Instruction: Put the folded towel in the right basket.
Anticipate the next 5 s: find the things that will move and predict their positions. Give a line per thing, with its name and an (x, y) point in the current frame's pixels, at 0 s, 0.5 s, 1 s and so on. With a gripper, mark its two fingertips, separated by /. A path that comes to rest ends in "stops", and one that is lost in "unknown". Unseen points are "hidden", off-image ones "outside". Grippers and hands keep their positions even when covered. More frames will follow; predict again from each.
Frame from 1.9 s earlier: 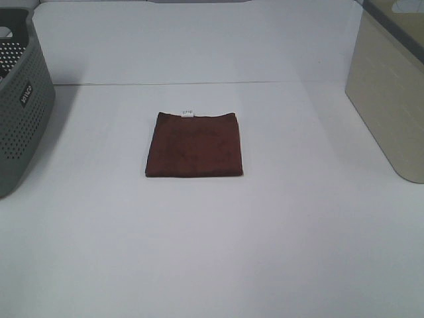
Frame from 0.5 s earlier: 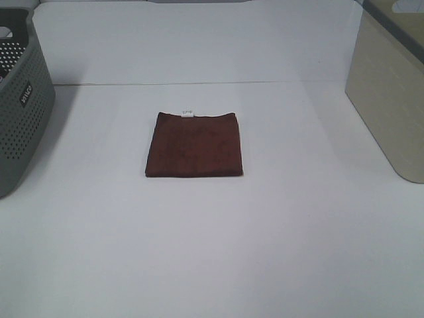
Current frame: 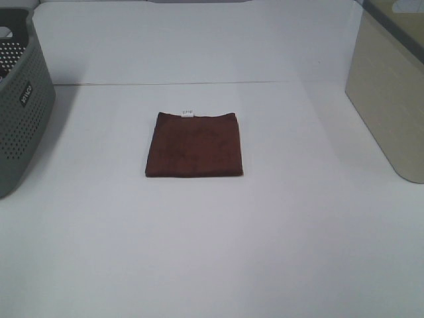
black robot gripper: outside outside outside outside outside outside (370, 97)/(417, 101) (303, 102)/(342, 106) (246, 121)/(281, 127) (226, 139)/(259, 148) (210, 141)/(240, 149)

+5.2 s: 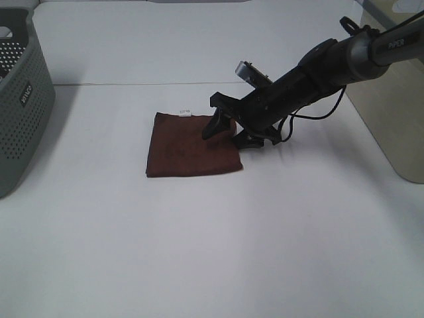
folded brown towel: (194, 146) (180, 145) (217, 138) (292, 54) hidden hidden hidden hidden hidden hidden hidden
black robot gripper: (204, 138)/(233, 146) (205, 147)/(210, 147) (231, 117)/(234, 117) outside outside outside outside outside outside outside outside

